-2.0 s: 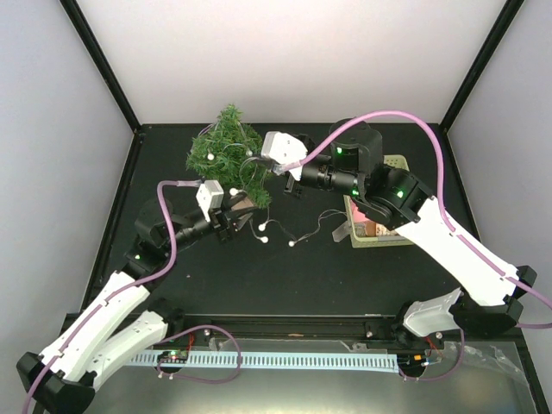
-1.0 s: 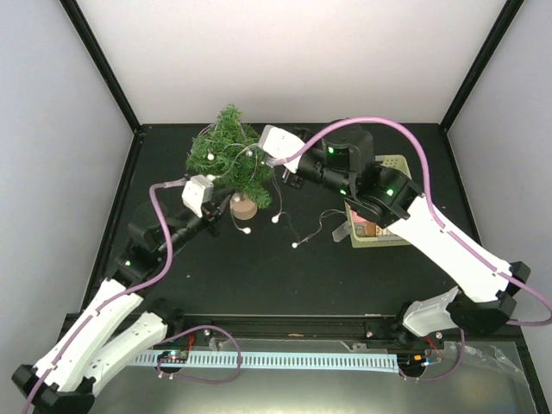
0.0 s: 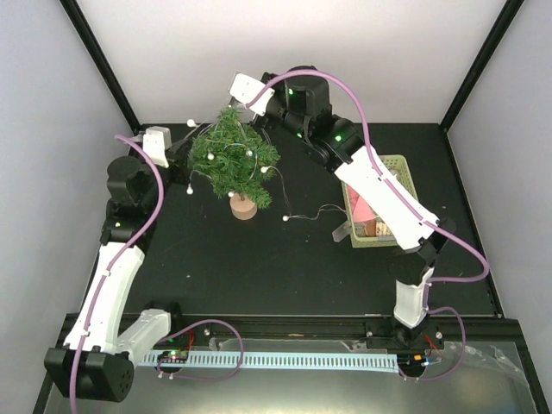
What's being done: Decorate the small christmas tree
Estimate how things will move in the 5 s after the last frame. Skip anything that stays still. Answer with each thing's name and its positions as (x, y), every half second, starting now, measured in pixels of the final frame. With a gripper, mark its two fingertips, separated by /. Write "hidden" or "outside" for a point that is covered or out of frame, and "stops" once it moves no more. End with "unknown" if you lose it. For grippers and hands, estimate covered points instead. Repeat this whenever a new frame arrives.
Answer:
string lights with white bulbs and clear battery box: (252, 171) (250, 166) (251, 168) (249, 167) (250, 168) (250, 170) (250, 171) (251, 171) (252, 171) (252, 171) (261, 162)
robot's left gripper: (186, 142)/(186, 142) (181, 136)/(181, 136) (180, 136)/(180, 136) (181, 136)/(181, 136) (177, 130)/(181, 129) (185, 136)/(190, 134) (193, 142)/(198, 140) stops
robot's right gripper: (245, 84)/(245, 84) (245, 88)/(245, 88) (245, 99)/(245, 99) (251, 104)/(251, 104) (255, 109)/(255, 109) (263, 117)/(263, 117) (264, 122)/(266, 121) (275, 135)/(286, 125) (286, 187)/(293, 172) (274, 194)/(279, 179) (307, 143)/(307, 143)

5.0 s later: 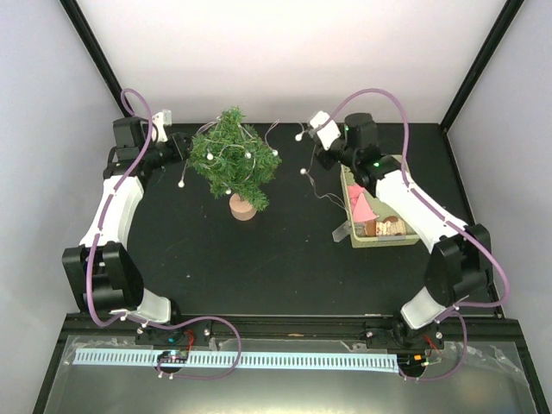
string lights with white bulbs and clear battery box: (261, 161) (268, 150) (267, 140) (269, 145) (264, 152) (256, 160) (249, 174) (243, 178) stops
robot's left gripper: (193, 142)/(198, 140) (193, 142)/(198, 140) (193, 142)/(198, 141) (191, 150)/(201, 146) (186, 151)/(198, 146) (184, 151)/(198, 145) (176, 146)/(192, 137) (161, 150)/(179, 139) (150, 161)/(172, 150) (158, 169)/(180, 162) (169, 170)/(191, 167)
robot's right gripper: (310, 138)/(310, 138) (347, 96)/(347, 96) (353, 86)/(353, 86) (350, 109)/(350, 109) (328, 142)/(328, 142) (302, 184)/(302, 184) (278, 207)/(278, 207) (253, 212)/(253, 212) (243, 214)/(248, 210) (277, 220)/(282, 201) (305, 199)/(307, 181)

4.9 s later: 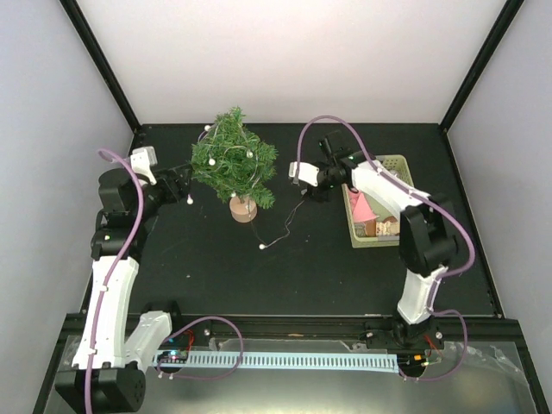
string lights with white bulbs and clear battery box: (244, 182) (244, 182) (244, 182) (244, 182) (244, 183) (244, 185) (254, 185) (264, 183) (274, 178) (268, 178) (257, 179)
robot's left gripper: (168, 171)/(190, 167) (173, 169)/(196, 167) (174, 167)/(197, 166) (175, 166)/(197, 165) (175, 165)/(197, 165) (183, 167)/(203, 170) (213, 180)/(230, 197) (216, 181)/(232, 200) (218, 181)/(234, 199) (221, 180)/(236, 198) (228, 187)/(242, 206)
robot's right gripper: (304, 199)/(306, 180) (310, 200)/(311, 182) (312, 204)/(312, 187) (313, 203)/(312, 193) (314, 207)/(315, 199) (304, 209)/(306, 198) (314, 216)/(316, 202) (364, 189)/(375, 176) (395, 195)/(408, 183) (373, 210)/(383, 195) (333, 222)/(336, 204)

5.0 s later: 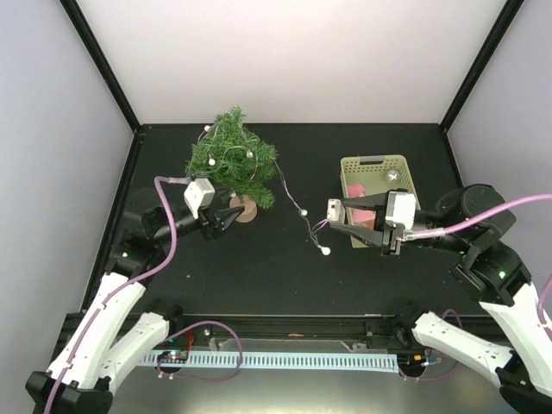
string lights with white bulbs and clear battery box: (256, 179) (250, 183) (251, 183) (248, 181) (238, 173) (234, 165) (228, 166) (219, 161) stops
robot's left gripper: (231, 188)/(243, 208) (266, 210)/(273, 235) (283, 211)/(288, 237) (273, 218)/(273, 218) (257, 210)/(258, 211) (239, 202)/(246, 207) (205, 202)/(219, 204) (201, 175)/(219, 183) (186, 171)/(205, 173) (181, 177)/(202, 179) (189, 178)/(205, 181)
robot's right gripper: (331, 222)/(334, 203) (322, 216)/(323, 196) (324, 218)/(324, 197) (322, 208)/(324, 187) (284, 169)/(289, 153) (273, 143)/(278, 127) (239, 140)/(242, 124) (209, 125)/(211, 108) (208, 122)/(210, 106) stops

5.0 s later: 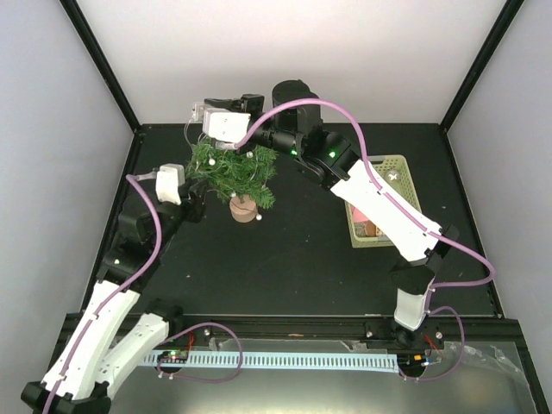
string lights with white bulbs and clear battery box: (216, 160) (213, 157) (211, 155) (216, 159) (216, 160) (215, 161) (211, 170) (208, 174) (206, 177) stops
robot's left gripper: (191, 178)/(206, 180) (185, 167)/(185, 167) (169, 171)/(179, 169) (139, 136)/(163, 134) (170, 126)/(186, 130) (175, 126)/(175, 126) (152, 144)/(152, 144) (138, 172)/(138, 172) (136, 196)/(136, 196) (128, 201)/(128, 201) (128, 201)/(128, 201)
robot's right gripper: (206, 119)/(208, 103) (202, 99)/(203, 85) (205, 96)/(206, 83) (202, 106)/(202, 93) (195, 109)/(195, 95) (197, 123)/(196, 104) (227, 152)/(229, 116) (254, 176)/(262, 139) (261, 177)/(271, 140) (265, 177)/(276, 140) (267, 178)/(278, 141)

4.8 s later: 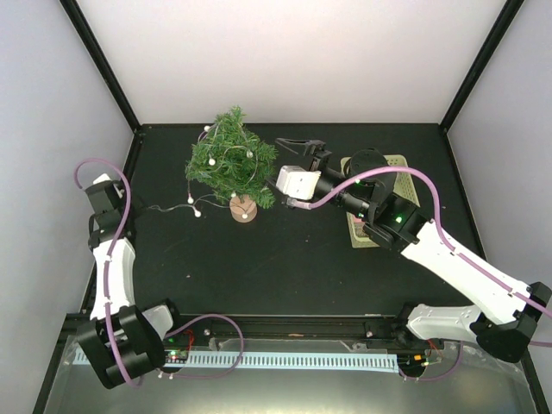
string lights with white bulbs and clear battery box: (204, 179) (206, 178) (209, 176) (215, 175) (219, 171) (223, 167) stops
robot's left gripper: (128, 199)/(128, 199) (138, 191)/(138, 191) (142, 185)/(142, 185) (171, 177)/(171, 177) (182, 141)/(182, 141) (196, 131)/(197, 131) (219, 126)/(219, 126) (229, 125)/(230, 126) (221, 124)/(226, 128) (193, 115)/(204, 117) (150, 145)/(165, 135)
robot's right gripper: (267, 177)/(278, 141) (269, 177)/(280, 141) (270, 178)/(281, 142) (271, 178)/(283, 142) (275, 168)/(290, 133) (283, 149)/(304, 118) (298, 131)/(324, 106) (299, 136)/(325, 112) (300, 144)/(325, 120) (296, 161)/(319, 141) (288, 168)/(301, 161)

